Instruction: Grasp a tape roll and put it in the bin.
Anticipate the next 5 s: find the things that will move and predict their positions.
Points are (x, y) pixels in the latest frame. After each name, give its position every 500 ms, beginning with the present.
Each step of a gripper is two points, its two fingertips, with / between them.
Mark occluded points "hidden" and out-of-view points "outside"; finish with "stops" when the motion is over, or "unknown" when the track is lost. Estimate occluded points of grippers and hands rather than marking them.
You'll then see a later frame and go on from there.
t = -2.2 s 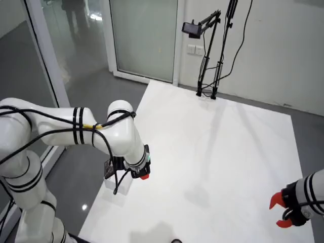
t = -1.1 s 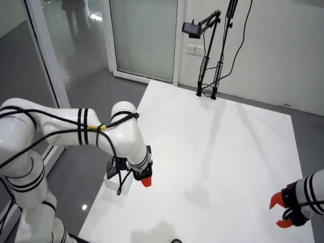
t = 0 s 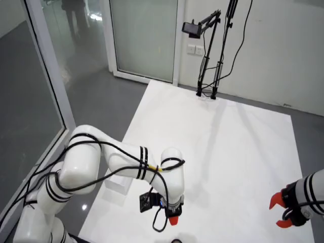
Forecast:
black tape roll: (176, 242) hidden hidden hidden hidden hidden hidden (168, 217) (148, 185) (132, 165) (124, 160)
gripper: (172, 206)/(174, 226) (173, 228)/outside (176, 238)/outside (176, 235)/outside (176, 232)/outside (178, 242)/outside (179, 240)/(179, 240) (170, 212)/(170, 213) (147, 178)/(147, 178) (130, 157)/(130, 157) (123, 155)/(123, 155)

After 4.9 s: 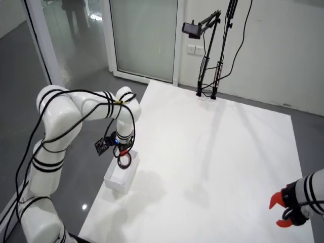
black tape roll: (125, 160) (122, 163) (123, 165) (123, 166) (121, 167) (122, 167) (123, 167) (123, 167) (123, 167) hidden hidden
gripper: (124, 155)/(124, 155) (122, 158)/(123, 158) (123, 161)/(123, 161) (125, 157)/(128, 166) (127, 157)/(131, 171) (130, 153)/(130, 154) (135, 142)/(135, 143) (149, 151)/(149, 151) (153, 177)/(153, 178) (152, 196)/(152, 196) (150, 200)/(150, 200)

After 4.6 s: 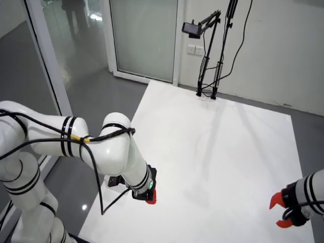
gripper: (152, 198)/(152, 198) (150, 199)/(150, 200) (150, 197)/(150, 197) (150, 193)/(150, 194) (149, 188)/(149, 188) (148, 173)/(148, 173) (146, 165)/(146, 165) (148, 171)/(148, 171) (148, 169)/(148, 169) (146, 165)/(146, 165) (147, 168)/(147, 169)

